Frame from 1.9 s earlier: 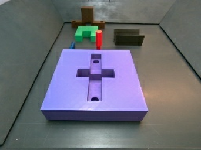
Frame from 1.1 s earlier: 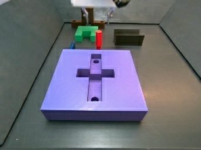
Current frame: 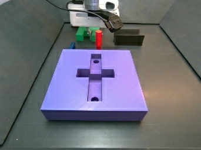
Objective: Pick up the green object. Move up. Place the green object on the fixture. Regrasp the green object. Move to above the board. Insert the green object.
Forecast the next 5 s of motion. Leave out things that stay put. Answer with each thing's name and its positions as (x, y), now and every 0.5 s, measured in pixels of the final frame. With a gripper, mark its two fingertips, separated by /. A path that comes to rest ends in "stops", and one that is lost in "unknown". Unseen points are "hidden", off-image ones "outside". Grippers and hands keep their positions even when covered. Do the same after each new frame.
green U-shaped block: (88, 33) (86, 33) (85, 34) (85, 28) (84, 22) (91, 19) (99, 18) (107, 18) (116, 20) (121, 21) (123, 23)
gripper: (99, 40)/(91, 40) (97, 40)/(90, 40) (96, 41)/(89, 40) (95, 41)/(88, 40) (95, 28)/(87, 27) (102, 23)/(94, 22) (111, 22)/(102, 21) (121, 20)/(112, 20) (131, 18)/(121, 18) (139, 17)/(129, 17) (139, 19)/(130, 19)

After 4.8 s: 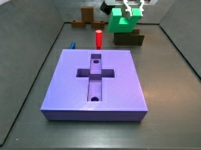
green U-shaped block: (124, 21) (128, 19) (132, 21) (131, 27) (130, 30) (130, 32) stops
gripper: (140, 17)/(131, 17) (144, 17)/(134, 18) (147, 19)/(136, 19) (145, 26)/(136, 26) (145, 30)/(135, 30) (151, 31)/(130, 31) (159, 19)/(136, 19) (166, 18)/(143, 18) (167, 16)/(145, 17) (165, 12)/(144, 15) (164, 9)/(143, 14)

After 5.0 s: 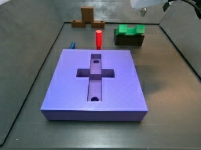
green U-shaped block: (130, 32) (130, 32) (130, 32) (130, 32) (130, 31) (131, 30) (131, 28) (134, 15) hidden hidden hidden
gripper: (164, 9)/(143, 14) (161, 14)/(140, 18) (155, 21)/(134, 23) (150, 30)/(130, 32) (144, 30)/(135, 31) (144, 29)/(135, 30) (144, 28)/(135, 28) (148, 13)/(139, 13) outside outside outside

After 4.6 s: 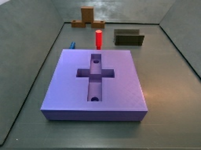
green U-shaped block: hidden hidden hidden (81, 1) (81, 5) (82, 13) (84, 21) (91, 30) (94, 37) (101, 44) (102, 51)
gripper: outside outside outside outside outside (110, 2)/(90, 2) (112, 13)/(94, 13) (117, 22)/(99, 22) (118, 28)/(101, 29) (128, 38)/(111, 38) (126, 46)/(110, 46)

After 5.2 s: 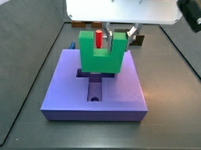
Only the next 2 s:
green U-shaped block: (102, 53) (101, 57) (99, 58) (97, 59) (96, 60)
gripper: (125, 49)/(109, 49) (123, 53)/(108, 52) (114, 54)/(99, 54) (118, 59)/(103, 58) (118, 57)/(104, 57)

